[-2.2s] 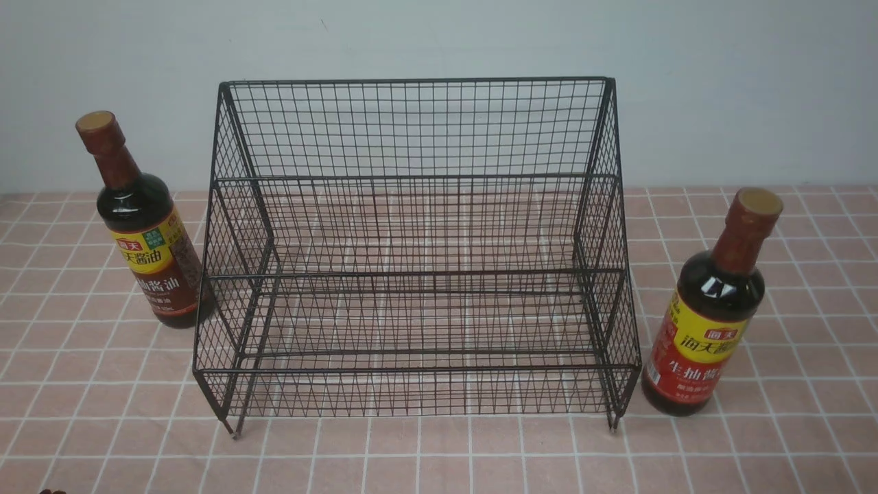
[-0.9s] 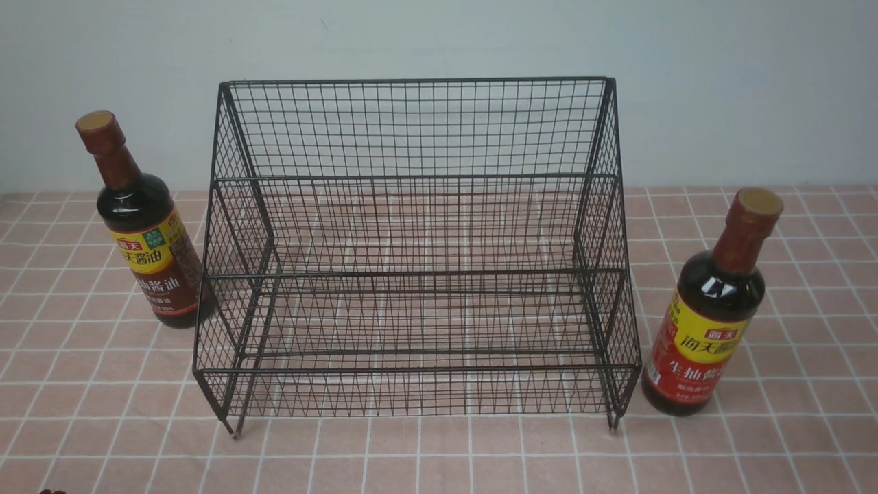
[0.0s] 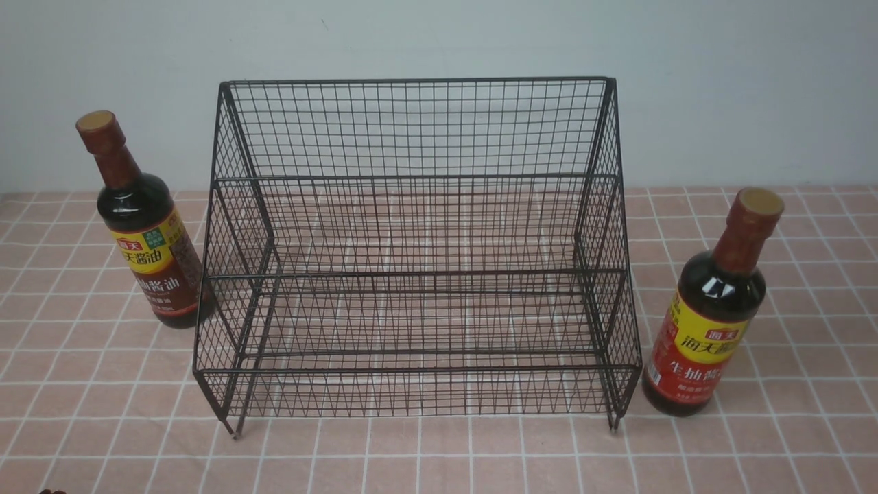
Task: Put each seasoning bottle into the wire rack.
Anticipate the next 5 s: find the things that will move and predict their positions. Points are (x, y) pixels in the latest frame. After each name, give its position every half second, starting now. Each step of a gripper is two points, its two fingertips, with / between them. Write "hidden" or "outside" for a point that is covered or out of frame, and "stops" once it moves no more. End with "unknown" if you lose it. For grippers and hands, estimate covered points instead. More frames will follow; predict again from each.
soy sauce bottle with red label: (709, 313) (709, 313) (709, 313) (710, 312) (728, 278) (773, 135) (687, 103) (606, 106) (554, 136) (546, 200) (530, 236)
robot's right gripper: outside outside (734, 164)/(811, 152) (699, 198)/(769, 187) (712, 225)/(745, 218) outside outside outside outside (518, 124)/(548, 112) (513, 134)/(553, 120)

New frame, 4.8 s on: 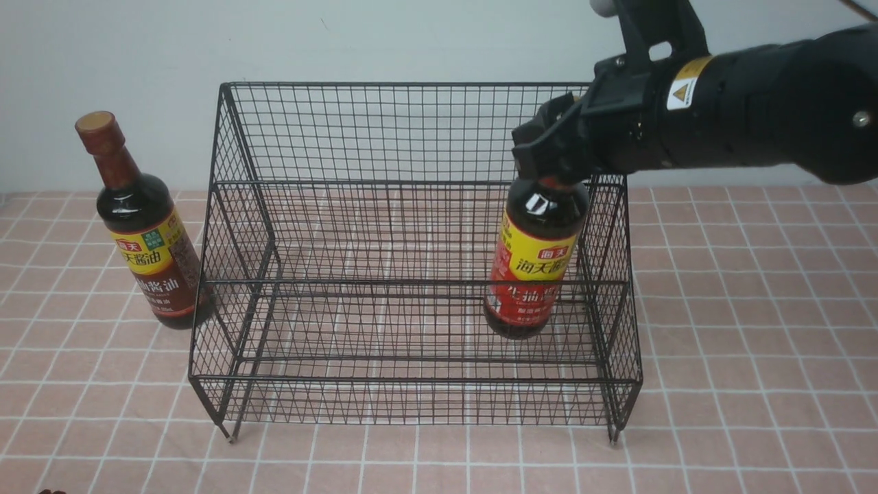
soy sauce bottle with red label: (540, 235) (515, 238) (504, 239) stops
robot's right gripper: (521, 140)/(551, 128) (513, 122)/(560, 105) outside outside outside outside stops

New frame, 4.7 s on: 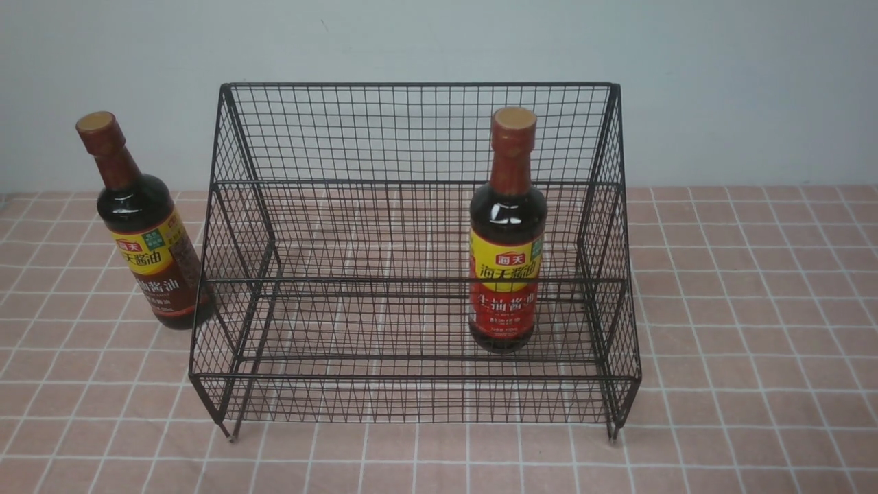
soy sauce bottle with brown label: (147, 232) (147, 232) (147, 232) (111, 173) (67, 100) (158, 146) (285, 235) (301, 271) (303, 296) stops
robot's left gripper: outside outside/(60, 68) (57, 88)/(134, 80) (107, 134)/(138, 131) outside outside (295, 100)/(328, 108) (328, 185)/(357, 196) (322, 181)/(365, 195) (237, 106)/(268, 119) outside

